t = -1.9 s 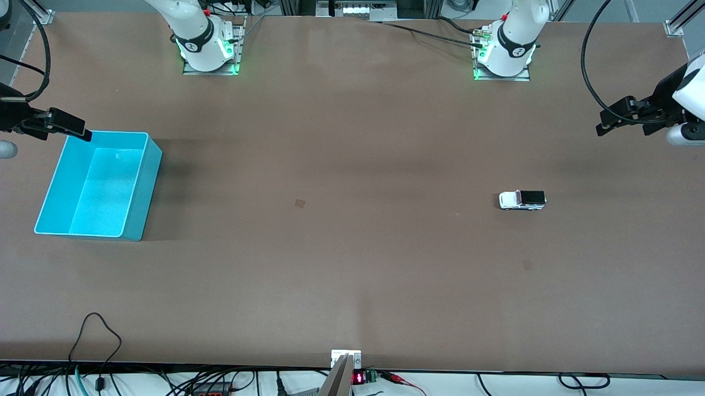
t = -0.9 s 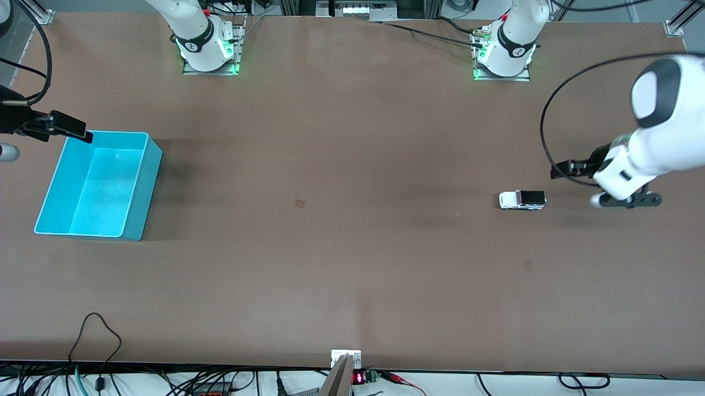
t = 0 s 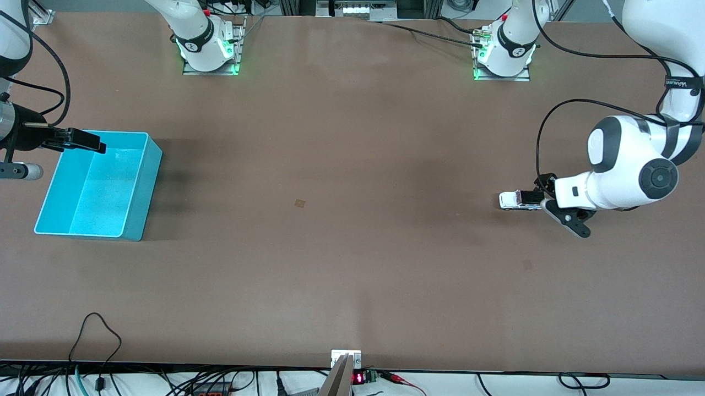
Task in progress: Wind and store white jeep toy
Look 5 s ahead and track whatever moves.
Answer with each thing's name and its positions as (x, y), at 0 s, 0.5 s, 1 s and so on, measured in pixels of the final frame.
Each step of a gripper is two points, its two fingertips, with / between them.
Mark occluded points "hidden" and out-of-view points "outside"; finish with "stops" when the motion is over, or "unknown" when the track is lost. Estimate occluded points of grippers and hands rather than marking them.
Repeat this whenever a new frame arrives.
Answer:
white jeep toy: (522, 200) (522, 200) (522, 200) (522, 201) (523, 202) (523, 204) (523, 205) (523, 206) (525, 206) (531, 207) (539, 207)
robot's left gripper: (536, 189)/(560, 209) (539, 187)/(553, 214) (533, 186)/(540, 214) (527, 188)/(532, 215) (526, 194)/(529, 213) (526, 197)/(529, 212) (527, 199)/(530, 214) (526, 199)/(529, 214) (526, 199)/(529, 214) (533, 199)/(536, 214) (541, 199)/(544, 214)
robot's right gripper: (65, 147)/(103, 149) (65, 147)/(103, 148) (57, 146)/(97, 148) (47, 145)/(88, 148) (52, 148)/(93, 151) (55, 150)/(95, 153) (62, 154)/(102, 157) stops

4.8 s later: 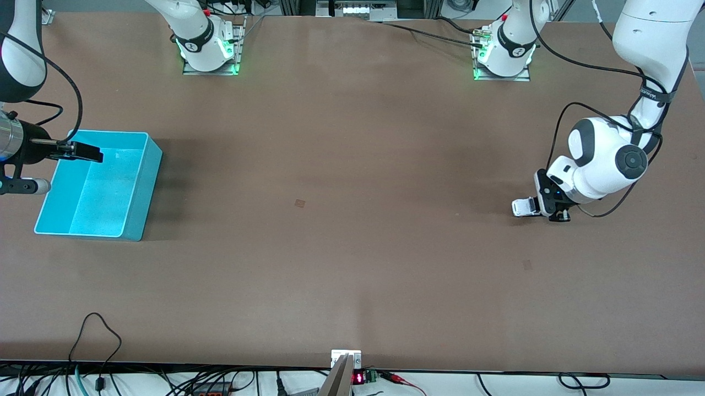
white jeep toy: (535, 207) (543, 207) (551, 207) (558, 208) (566, 209) (572, 209) (574, 209) (560, 209) (534, 207) (495, 206) (451, 204)
robot's left gripper: (538, 199)/(541, 214) (545, 200)/(548, 215) (553, 201)/(556, 216) (560, 201)/(563, 216) (570, 202)/(573, 217) (577, 203)/(579, 218) (573, 202)/(576, 222) (581, 194)/(581, 223) (590, 191)/(591, 222) (579, 193)/(578, 224) (572, 195)/(574, 227)

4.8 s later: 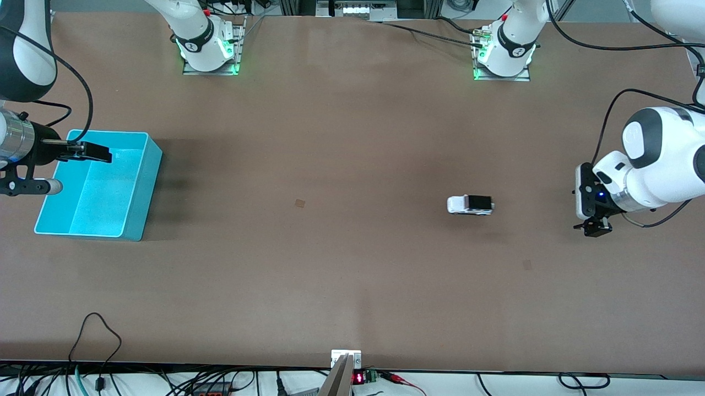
white jeep toy: (470, 205) (425, 202) (379, 201) (337, 199) (307, 197) (297, 197) stops
robot's left gripper: (574, 195)/(576, 226) (571, 195)/(574, 227) (568, 198)/(573, 230) (556, 201)/(571, 234) (553, 204)/(582, 229) (571, 202)/(608, 217) (592, 200)/(632, 205) (597, 175)/(638, 174) (598, 161)/(640, 160) (597, 155)/(639, 155) (597, 154)/(639, 153)
robot's right gripper: (69, 157)/(108, 158) (70, 158)/(110, 159) (70, 158)/(109, 159) (70, 158)/(110, 159) (80, 158)/(118, 159) (110, 158)/(146, 154) (162, 160)/(190, 140) (217, 181)/(234, 154) (268, 195)/(279, 167) (282, 201)/(292, 175) (281, 212)/(290, 186)

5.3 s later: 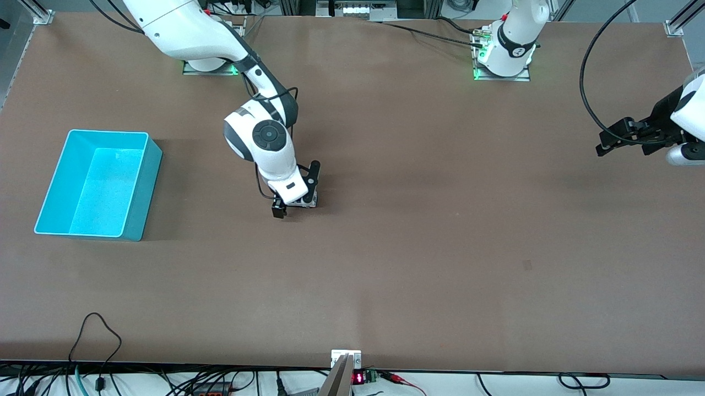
white jeep toy: (296, 197) (296, 198) (291, 202) (284, 207) (228, 201) (153, 192) (101, 183) (106, 176) (113, 178) (118, 179) (119, 180)
robot's left gripper: (599, 152)/(641, 151) (601, 151)/(642, 151) (601, 151)/(643, 151) (601, 151)/(643, 151) (600, 150)/(642, 150) (589, 144)/(631, 145) (576, 140)/(618, 143) (591, 142)/(633, 143) stops
robot's right gripper: (283, 213)/(290, 187) (292, 212)/(298, 186) (300, 207)/(304, 192) (294, 212)/(300, 198) (217, 218)/(231, 205) (128, 202)/(148, 195) (85, 188)/(106, 186) (96, 184)/(115, 184) (104, 184)/(122, 185) (109, 184)/(127, 185) (98, 186)/(128, 187)

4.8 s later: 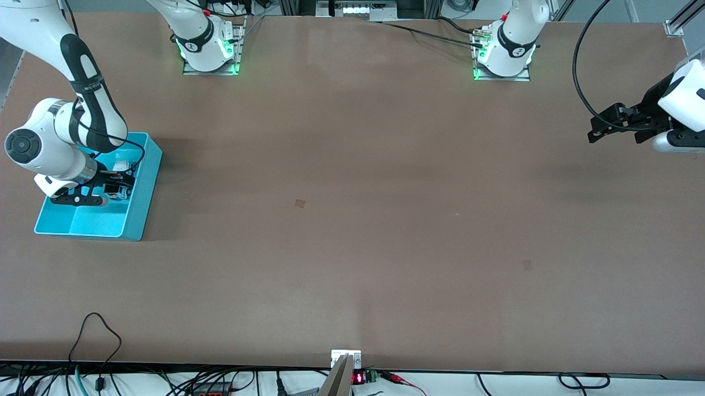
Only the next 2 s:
robot's right gripper: (103, 184)/(130, 185) (79, 181)/(111, 184) (38, 159)/(76, 162) (19, 133)/(63, 133) (32, 131)/(77, 128)

